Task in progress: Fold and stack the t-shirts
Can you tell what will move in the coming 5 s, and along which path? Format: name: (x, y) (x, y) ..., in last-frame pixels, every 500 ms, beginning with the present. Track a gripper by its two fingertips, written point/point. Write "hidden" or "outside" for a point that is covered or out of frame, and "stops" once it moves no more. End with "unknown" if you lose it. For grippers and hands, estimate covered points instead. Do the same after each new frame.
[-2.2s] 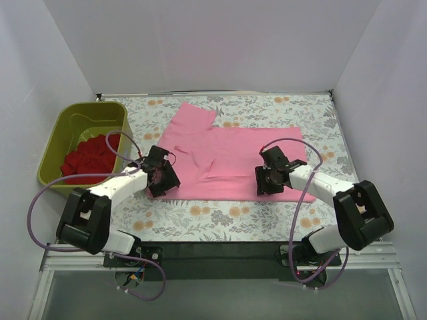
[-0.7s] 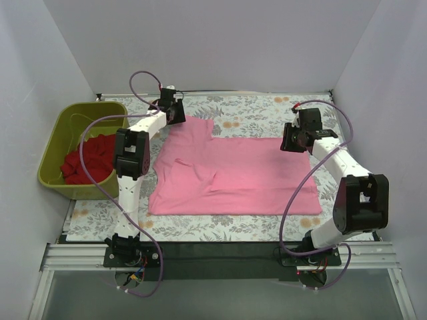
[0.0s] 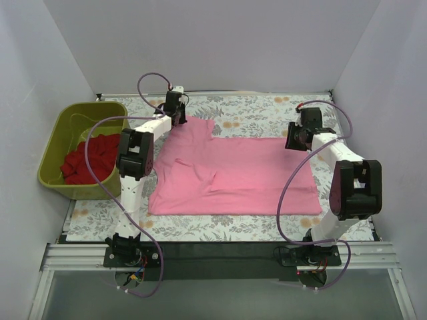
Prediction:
robot's left gripper: (181, 119)/(184, 119) (182, 118)/(193, 117) (163, 126)/(175, 124) (166, 129)/(179, 127) (161, 137)/(174, 135) (158, 136)/(171, 133) (159, 139)/(171, 136) (163, 137)/(172, 136) (166, 139)/(172, 139) stops
robot's right gripper: (286, 147)/(292, 147) (287, 145)/(294, 146) (290, 144)/(297, 145) (298, 145)/(305, 147) (298, 138)/(305, 139) (297, 137)/(303, 138) (297, 136)/(301, 136) (297, 136)/(301, 136) (297, 136)/(300, 136) (299, 136)/(299, 136) (304, 130)/(304, 130)

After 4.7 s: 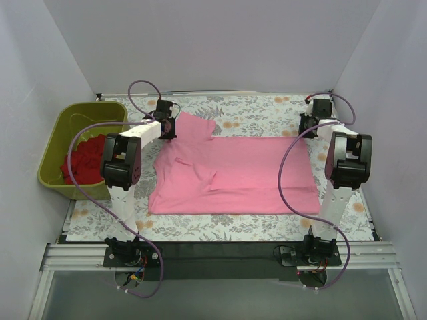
pink t-shirt: (231, 172) (232, 171) (233, 173) (232, 178) (232, 183) stops
robot's left gripper: (169, 138)/(171, 138) (167, 137)/(170, 137) (163, 137)/(166, 137) (160, 146)/(162, 146) (161, 164)/(164, 164) (162, 173)/(165, 172) (159, 174)/(170, 170) (160, 150)/(177, 145) (162, 148)/(178, 145) (168, 146)/(178, 144) (173, 146)/(175, 145)
robot's right gripper: (300, 135)/(301, 135) (306, 129)/(306, 129) (310, 137)/(310, 138) (313, 147)/(313, 147) (313, 160)/(314, 160) (312, 168)/(312, 169) (306, 164)/(314, 167) (258, 147)/(265, 148) (213, 141)/(219, 140) (203, 147)/(208, 147) (203, 147)/(204, 147)

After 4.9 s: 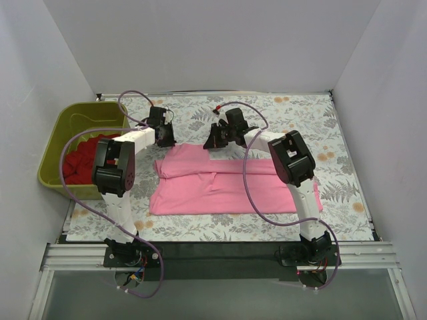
robot's left gripper: (174, 145)/(176, 145) (168, 147)/(170, 147) (171, 185)/(173, 184) (175, 202)/(177, 200) (172, 209)/(179, 204) (172, 194)/(183, 185) (171, 191)/(181, 184) (169, 191)/(180, 184) (168, 188)/(179, 183) stops
robot's right gripper: (203, 147)/(204, 147) (203, 144)/(203, 144) (209, 180)/(210, 180) (212, 186)/(212, 186) (214, 195)/(217, 194) (220, 176)/(224, 173) (222, 183)/(225, 182) (282, 160)/(291, 162) (302, 172)/(312, 182) (301, 172)/(307, 182) (306, 174)/(308, 178)

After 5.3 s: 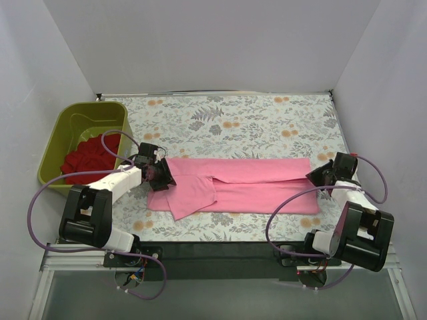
pink t-shirt: (233, 186) (233, 187) (232, 187) (232, 187) (232, 187) (232, 186) (234, 185) (235, 183) (222, 182) (218, 181) (218, 181)
robot's left gripper: (167, 187)/(175, 183) (168, 187)/(173, 185) (167, 190)/(174, 187) (174, 182)/(182, 178) (172, 189)/(177, 186) (175, 176)/(189, 170) (176, 186)/(190, 179) (195, 139)/(208, 134) (186, 133)/(204, 131) (162, 143)/(176, 136) (161, 144)/(171, 140)
robot's right gripper: (308, 175)/(309, 176) (312, 173)/(313, 174) (312, 179)/(318, 184) (296, 164)/(300, 167) (304, 161)/(308, 164) (270, 162)/(277, 163) (258, 190)/(266, 189) (230, 213)/(237, 210) (216, 211)/(222, 207) (229, 206)/(235, 202) (233, 209)/(239, 205)

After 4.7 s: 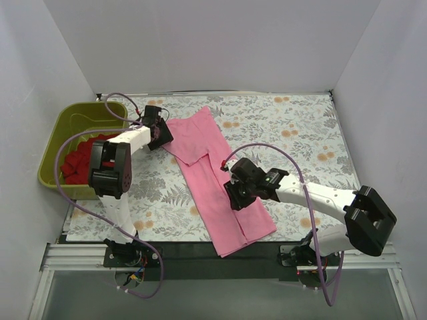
robot's left gripper: (159, 147)/(170, 141) (160, 144)/(170, 140) (157, 146)/(165, 142) (161, 145)/(163, 144) (170, 137)/(171, 137) (178, 130)/(180, 129) (184, 131)/(186, 130) (186, 131)/(188, 130) (195, 133)/(199, 131) (184, 122)/(191, 118) (184, 144)/(188, 143)

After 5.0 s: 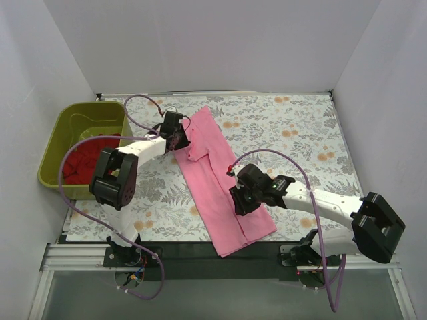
pink t-shirt: (218, 181) (218, 181) (218, 181) (218, 181) (218, 181) (217, 177) (213, 164) (211, 157) (212, 157) (212, 157) (211, 169)
robot's left gripper: (185, 144)/(189, 143) (193, 155)/(197, 154) (194, 146)/(198, 145) (191, 158)/(194, 158) (188, 163)/(194, 162) (188, 165)/(194, 163) (189, 137)/(197, 135) (177, 169)/(195, 163) (179, 212)/(195, 206) (184, 218)/(195, 215) (190, 231)/(193, 231)
robot's right gripper: (235, 213)/(241, 209) (235, 213)/(241, 209) (235, 211)/(241, 207) (235, 210)/(241, 206) (237, 215)/(243, 211) (238, 225)/(244, 222) (218, 210)/(224, 207) (242, 201)/(253, 198) (245, 208)/(253, 207) (243, 210)/(250, 209) (250, 221)/(251, 221)

